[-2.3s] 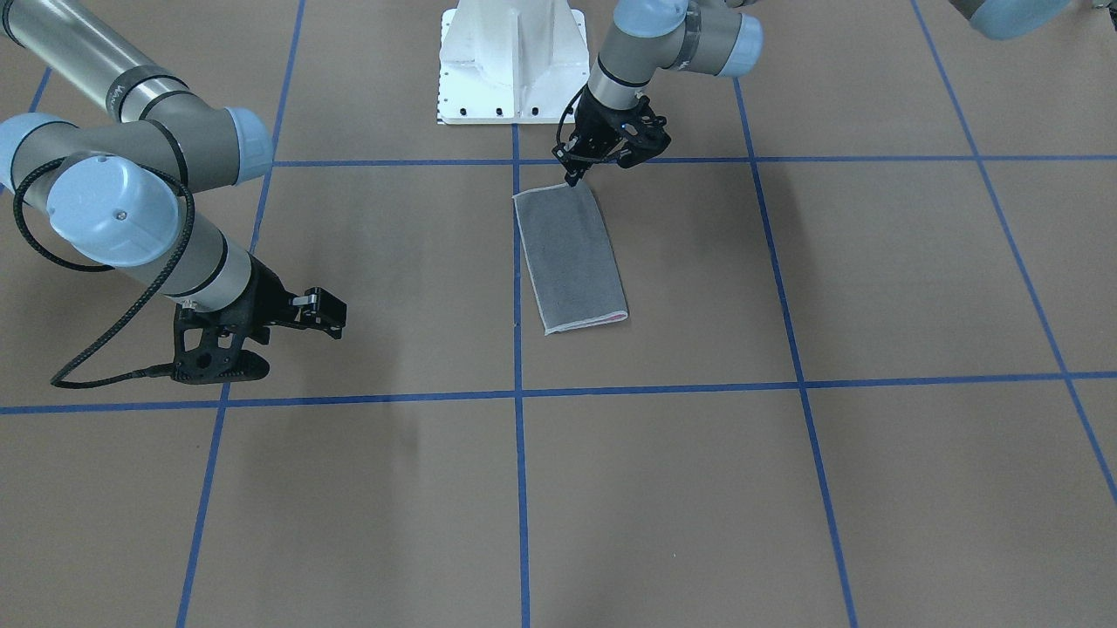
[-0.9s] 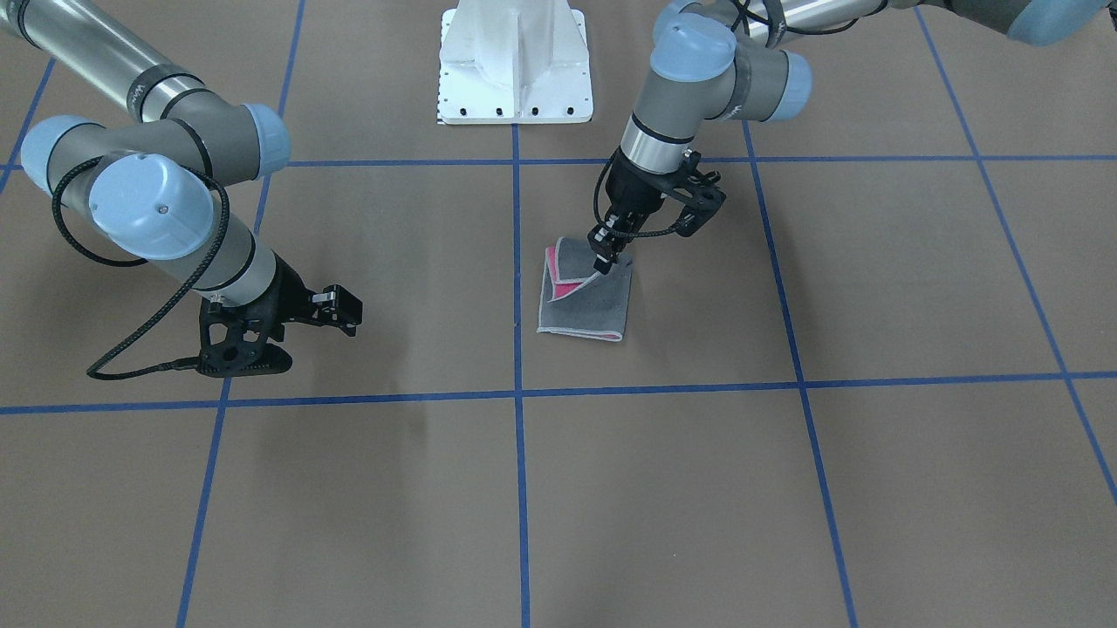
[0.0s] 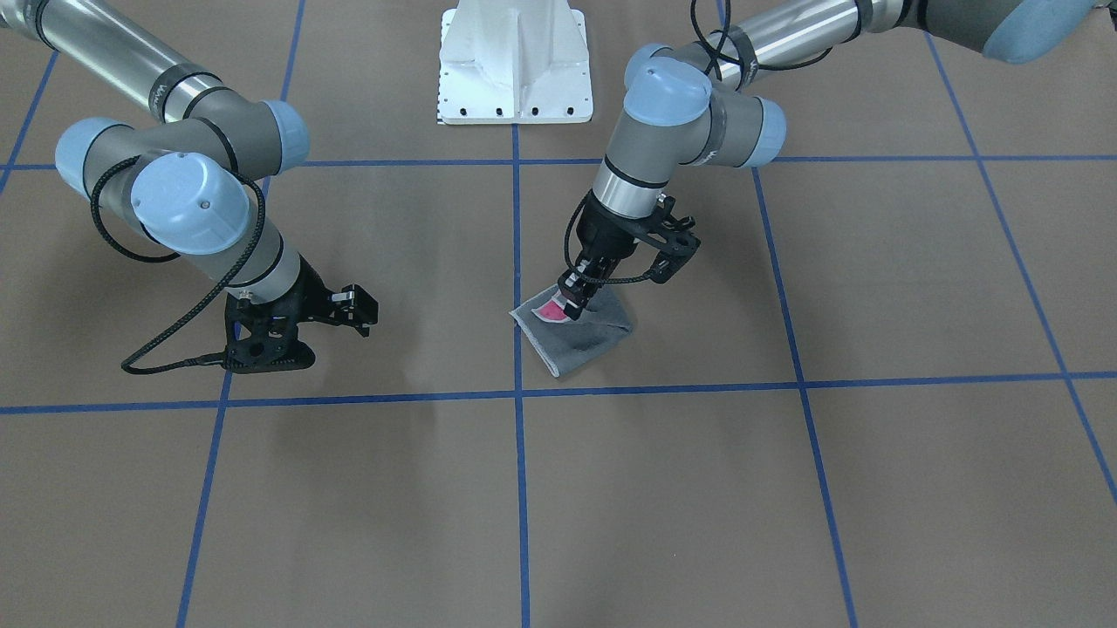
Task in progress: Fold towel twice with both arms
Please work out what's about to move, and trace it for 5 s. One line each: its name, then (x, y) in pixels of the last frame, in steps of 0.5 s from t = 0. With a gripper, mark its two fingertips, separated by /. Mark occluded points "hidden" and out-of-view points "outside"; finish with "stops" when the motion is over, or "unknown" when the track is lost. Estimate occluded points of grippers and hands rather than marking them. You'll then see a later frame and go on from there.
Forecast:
robot's left gripper: (570, 317)/(570, 317) (567, 344)/(567, 345) (538, 325)/(537, 325) (523, 288)/(523, 288) (531, 284)/(530, 284) (535, 292)/(535, 292) (528, 313)/(528, 313) (509, 343)/(509, 343) (519, 359)/(518, 359) (529, 365)/(528, 365) (550, 359)/(528, 374)

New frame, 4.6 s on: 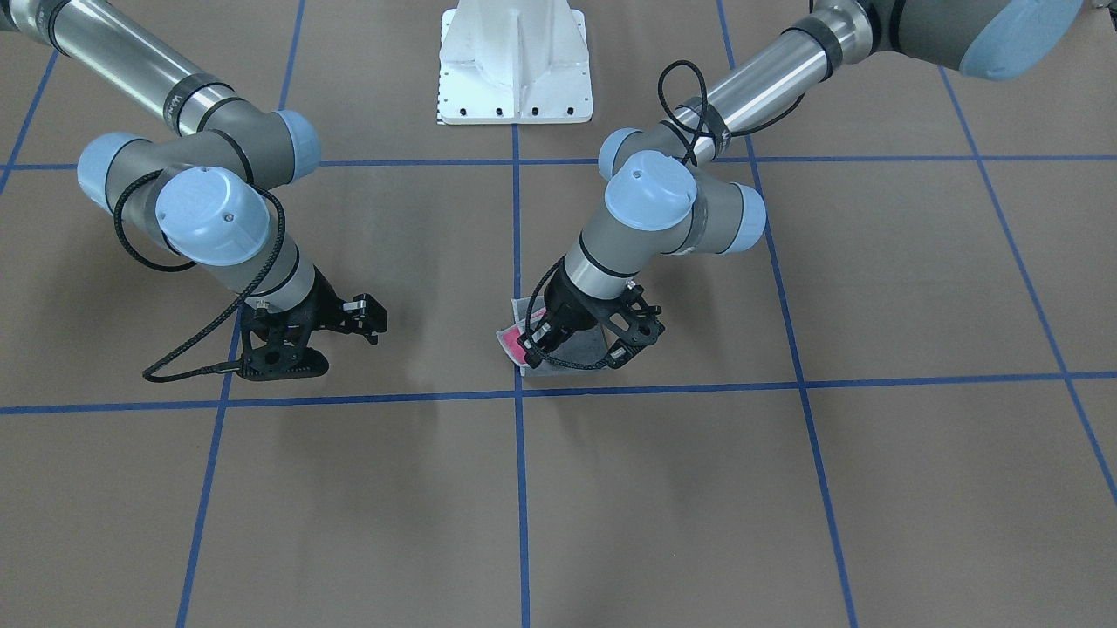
robot's left gripper: (529, 364)/(529, 365) (563, 354)/(533, 376) (587, 339)/(547, 369) (634, 341)/(591, 365) (814, 341)/(764, 356) (1026, 313)/(957, 316) outside/(1089, 252) outside outside outside outside
robot's right gripper: (374, 339)/(310, 345) (385, 340)/(320, 343) (388, 339)/(323, 342) (385, 346)/(319, 347) (272, 375)/(193, 376) (70, 358)/outside outside outside outside outside outside

